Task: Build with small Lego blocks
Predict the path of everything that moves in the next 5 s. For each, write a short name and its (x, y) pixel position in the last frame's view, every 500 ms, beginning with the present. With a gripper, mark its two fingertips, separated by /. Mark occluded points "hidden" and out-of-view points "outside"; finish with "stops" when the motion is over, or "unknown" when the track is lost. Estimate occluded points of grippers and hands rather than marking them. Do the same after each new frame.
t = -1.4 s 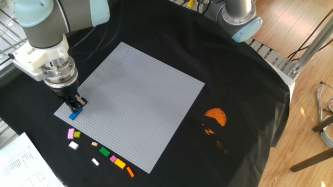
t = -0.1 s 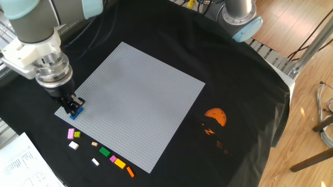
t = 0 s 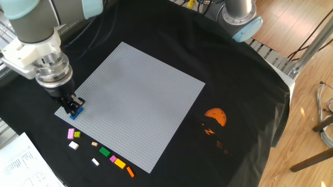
gripper: (76, 115)/(70, 111) (74, 118)/(66, 115) (77, 118)/(68, 116) (78, 121)/(68, 118) (79, 124)/(67, 121) (79, 125)/(66, 123) (76, 129)/(65, 127) (77, 135)/(66, 133) (79, 132)/(68, 130) (77, 128)/(64, 126) (78, 129)/(65, 128)

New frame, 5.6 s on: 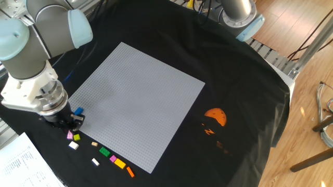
long pink Lego brick: (70, 134) (70, 135) (71, 133) (74, 130) (78, 123) (80, 120) (81, 119) (82, 119) (82, 119) (82, 120) (78, 121)
gripper: (76, 133)/(68, 132) (75, 136)/(68, 135) (74, 134)/(70, 134) (77, 130)/(74, 130) (80, 124)/(78, 123) (82, 122)/(81, 121) (84, 120)/(83, 120) (84, 120)/(82, 119) (84, 120)/(82, 120) (84, 122)/(82, 122) (80, 122)/(78, 121)

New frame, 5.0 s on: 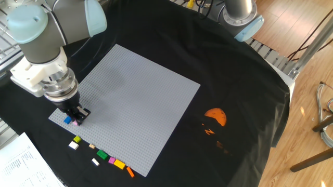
gripper: (79, 122)/(78, 121) (76, 124)/(75, 123) (77, 124)/(76, 123) (78, 125)/(77, 124) (79, 124)/(78, 123) (82, 126)/(75, 121) (83, 124)/(72, 118) (78, 125)/(76, 123) (79, 131)/(75, 128) (79, 134)/(74, 131) (79, 138)/(71, 133)

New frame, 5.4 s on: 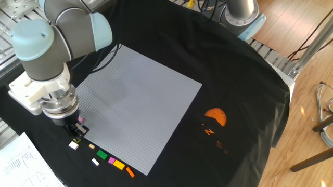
lime green Lego brick: (77, 139) (77, 139) (77, 139) (77, 140) (76, 139) (79, 134) (82, 128) (83, 126) (84, 125) stops
gripper: (79, 139)/(73, 134) (83, 140)/(76, 135) (83, 141)/(77, 136) (82, 142)/(76, 138) (81, 140)/(77, 138) (82, 136)/(80, 134) (85, 130)/(82, 127) (86, 127)/(83, 125) (87, 127)/(84, 125) (89, 125)/(85, 122) (90, 126)/(85, 123)

